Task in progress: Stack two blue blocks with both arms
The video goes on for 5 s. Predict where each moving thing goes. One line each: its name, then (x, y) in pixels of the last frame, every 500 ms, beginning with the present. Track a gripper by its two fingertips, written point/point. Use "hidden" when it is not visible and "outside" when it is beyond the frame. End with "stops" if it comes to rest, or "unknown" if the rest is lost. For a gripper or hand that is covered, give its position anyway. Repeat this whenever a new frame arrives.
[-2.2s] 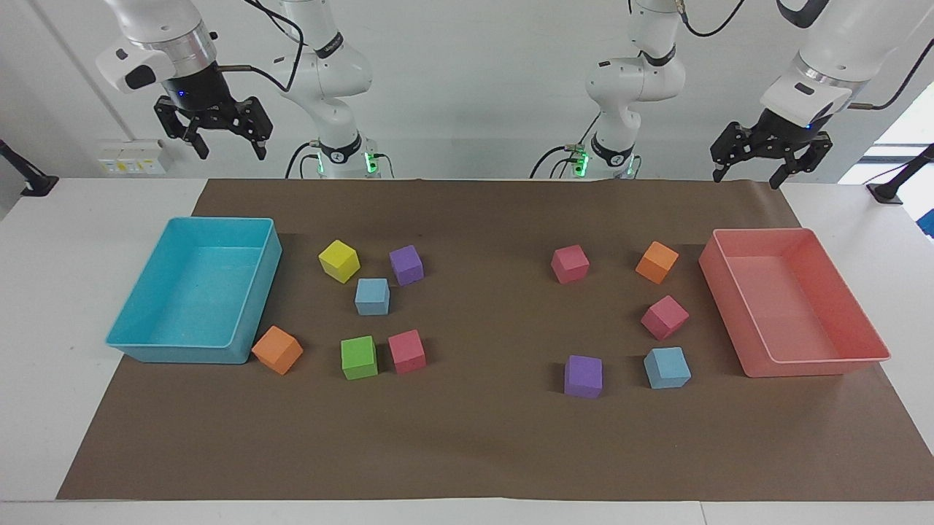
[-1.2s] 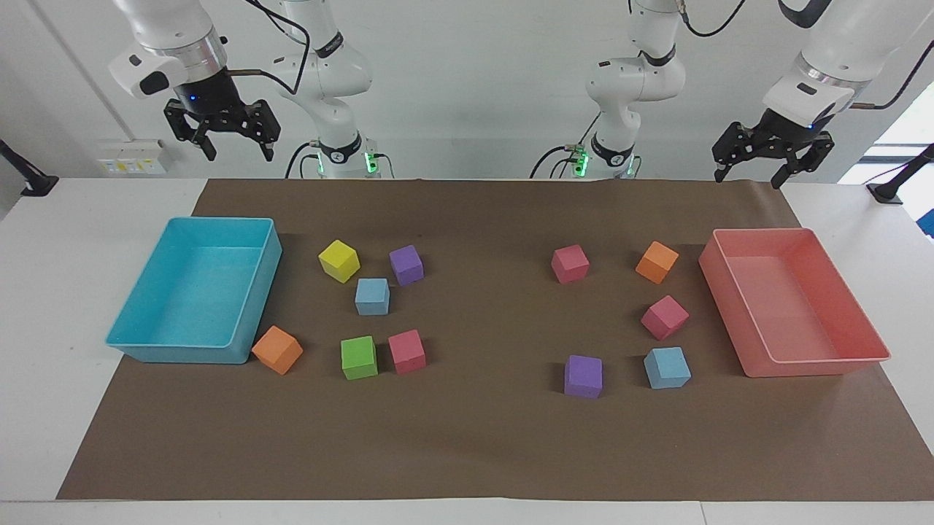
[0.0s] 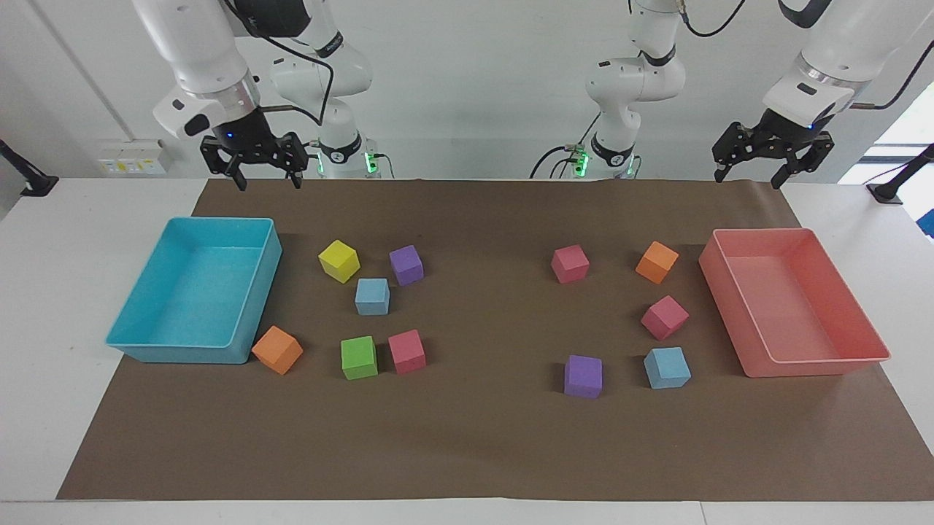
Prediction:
light blue block: (372, 296) (372, 296) (372, 296) (372, 296) (372, 296) (372, 297) (373, 299) (388, 287) (450, 284) (489, 296) (498, 302)
robot's right gripper: (245, 186)/(295, 184) (303, 238)/(351, 233) (338, 282)/(380, 282) (346, 290)/(386, 290) (355, 297)/(393, 297) (357, 300)/(391, 300) (362, 302)/(387, 302) (370, 288)/(397, 287) (435, 284)/(463, 284) (477, 299)/(503, 301) (484, 306)/(510, 305)

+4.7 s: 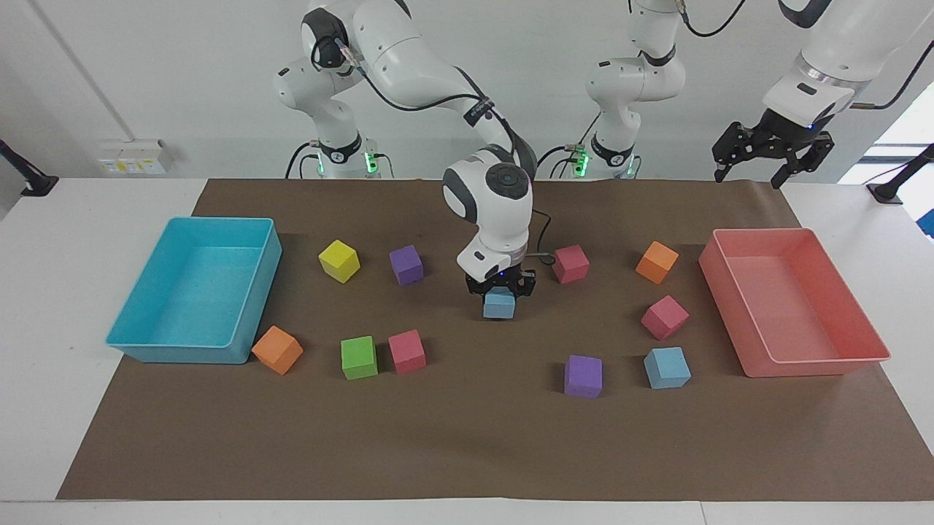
robot's left gripper: (722, 179)/(775, 184) (722, 179)/(775, 184) (724, 181)/(778, 185) (723, 182)/(776, 185) (723, 182)/(776, 185) (731, 185)/(784, 187) (740, 186)/(793, 188) (732, 204)/(786, 206) (725, 272)/(779, 274) (690, 328)/(741, 329) (664, 351)/(711, 352)
robot's right gripper: (485, 303)/(511, 305) (483, 306)/(508, 305) (484, 305)/(509, 304) (484, 306)/(511, 304) (475, 303)/(516, 301) (462, 297)/(504, 294) (451, 310)/(487, 298) (466, 307)/(471, 304) stops

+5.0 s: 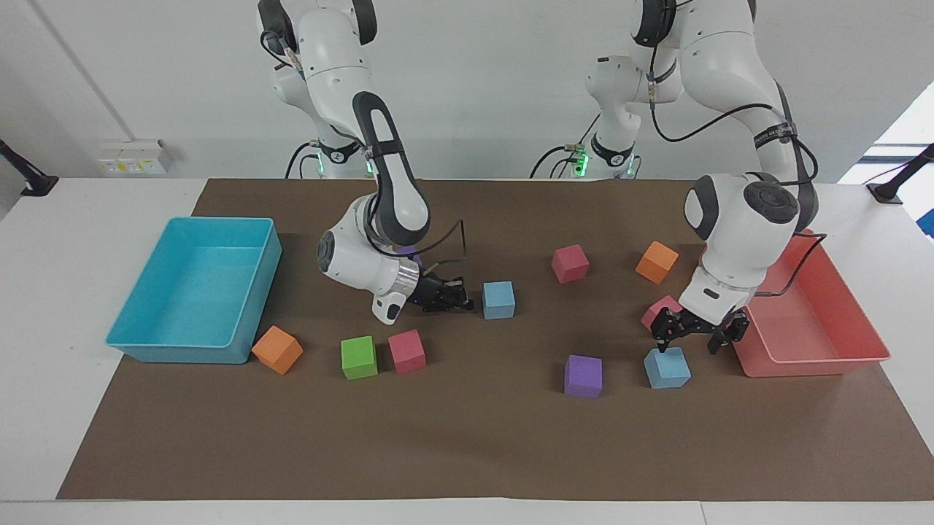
light blue block: (667, 367) (667, 367) (667, 367) (668, 368) (670, 369) (655, 356) (589, 331) (525, 308) (506, 289) stops
robot's left gripper: (665, 350)/(712, 351) (658, 359)/(703, 360) (646, 371)/(689, 372) (645, 369)/(687, 370) (652, 372)/(681, 371) (651, 363)/(677, 362) (572, 336)/(598, 333) (506, 311)/(531, 309) (489, 292)/(513, 290) stops

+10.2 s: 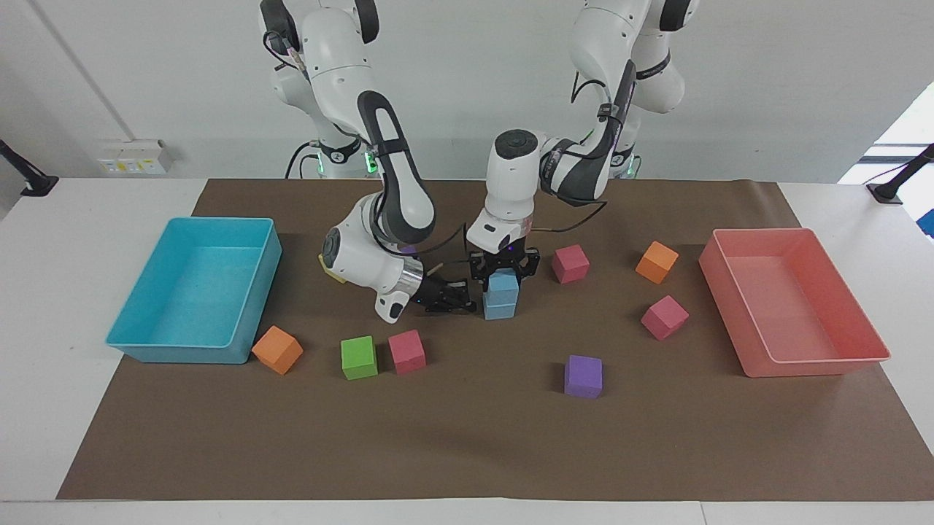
robot's left gripper: (485, 291)/(515, 289) (480, 290)/(520, 287) (499, 278)/(542, 275) (599, 250)/(647, 248) (674, 236)/(723, 240) (736, 192)/(790, 198) (740, 167)/(796, 173) (739, 168)/(795, 174) (733, 181)/(786, 186) stops
robot's right gripper: (474, 310)/(474, 310) (474, 310)/(474, 310) (473, 310)/(473, 310) (469, 309)/(469, 309) (424, 319)/(442, 310) (363, 317)/(402, 303) (292, 293)/(340, 282) (231, 249)/(283, 243) (211, 198)/(266, 194) (198, 175)/(255, 173) (207, 165)/(262, 163)

